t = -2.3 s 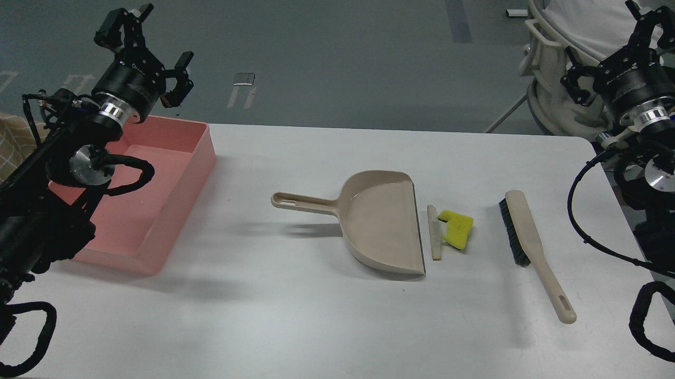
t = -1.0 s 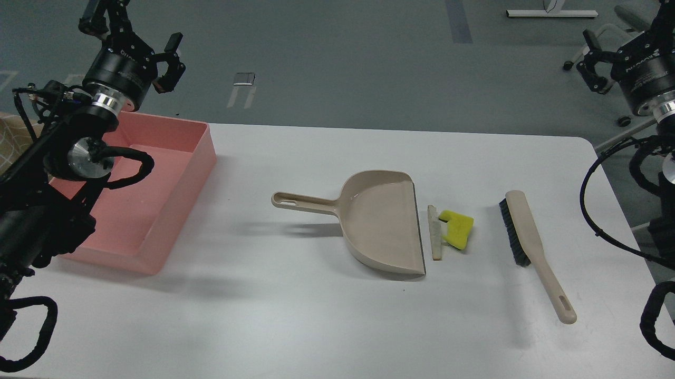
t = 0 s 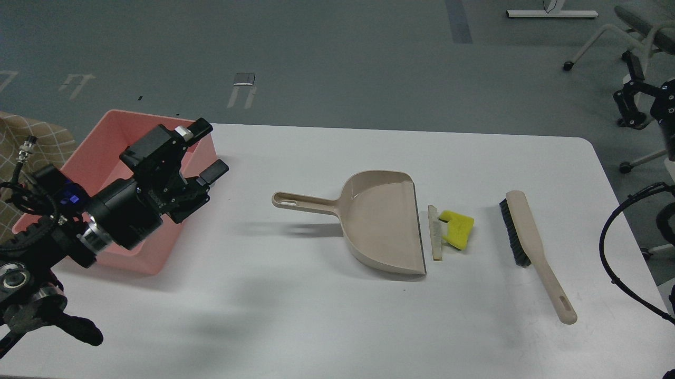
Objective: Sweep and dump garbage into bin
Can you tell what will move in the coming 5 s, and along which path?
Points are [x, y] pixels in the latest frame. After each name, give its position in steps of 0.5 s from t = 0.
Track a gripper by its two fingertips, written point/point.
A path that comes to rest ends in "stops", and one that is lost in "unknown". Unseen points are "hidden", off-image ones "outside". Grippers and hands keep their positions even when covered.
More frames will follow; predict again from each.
beige hand brush: [533, 248] [533, 248] [533, 248] [533, 248] [533, 248] [533, 248] [533, 248] [533, 248] [533, 248] [530, 248] [519, 246]
robot's left gripper: [213, 132]/[226, 166] [265, 193]/[260, 220] [300, 189]/[293, 215] [304, 184]/[300, 200] [307, 192]/[307, 193] [306, 181]/[306, 181] [301, 181]/[301, 181] [302, 184]/[302, 184] [310, 188]/[310, 188] [309, 189]/[309, 189] [310, 195]/[310, 195]
robot's right gripper: outside/[639, 53] outside/[645, 54] outside/[655, 58] outside/[654, 59] outside/[653, 60] outside [648, 128]/outside [570, 232]/[608, 251] [534, 257]/[576, 268] [515, 269]/[536, 273] [525, 266]/[525, 266]

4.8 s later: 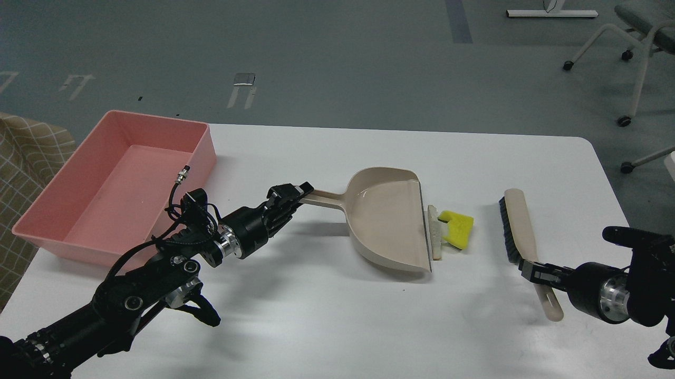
beige dustpan: [378, 216] [380, 224] [380, 218] [381, 178] [290, 111] [72, 46] [1, 78] [16, 99] [56, 112] [62, 51] [209, 35]
beige hand brush: [527, 247] [504, 243] [408, 219] [486, 171] [545, 182] [546, 183] [533, 181] [534, 180] [530, 176] [544, 175] [601, 186]
yellow sponge piece: [457, 228] [457, 228] [372, 228] [370, 187] [284, 122] [76, 58] [3, 96] [35, 123] [154, 183] [150, 189] [150, 189]
bread slice: [435, 233] [435, 233] [368, 215] [363, 181] [275, 117] [65, 55] hidden [22, 123] [133, 165] [134, 203] [134, 203]
robot's left gripper: [308, 191]/[308, 191] [312, 197]/[312, 197] [312, 193]/[312, 193] [300, 168]/[300, 168] [216, 114]/[216, 114] outside outside outside outside outside outside
robot's right gripper: [522, 267]/[528, 268] [503, 262]/[503, 262] [411, 242]/[411, 242] [487, 190]/[487, 190] [541, 200]/[541, 200] [543, 202]/[543, 202] [526, 199]/[526, 199] [533, 196]/[533, 196] [527, 194]/[527, 194] [532, 191]/[532, 191] [607, 202]/[607, 202]

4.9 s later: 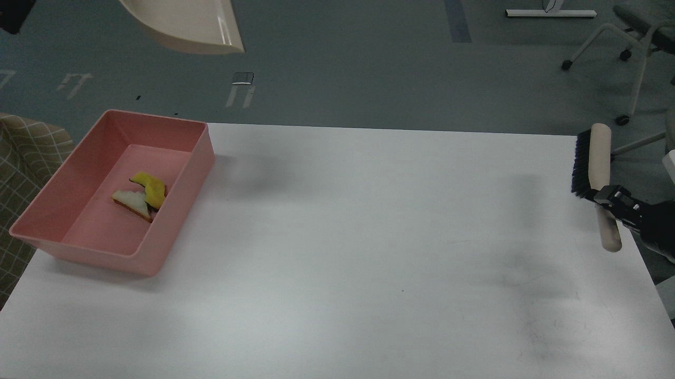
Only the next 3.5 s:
beige dustpan: [174, 11] [372, 149] [371, 190] [372, 207] stops
beige hand brush: [597, 181] [619, 209] [591, 221] [569, 224] [542, 227] [524, 231] stops
robot's left gripper: outside [297, 111]/[297, 111] [303, 175]/[303, 175] [309, 176]/[302, 197] [300, 165]/[294, 194] [260, 128]/[259, 161] [183, 30]/[202, 76] outside
robot's right gripper: [592, 198]/[592, 198] [617, 226]/[617, 226] [589, 245]/[589, 245] [569, 244]/[569, 244] [548, 233]/[566, 242] [562, 194]/[598, 215] [661, 44]/[643, 93] outside/[599, 46]

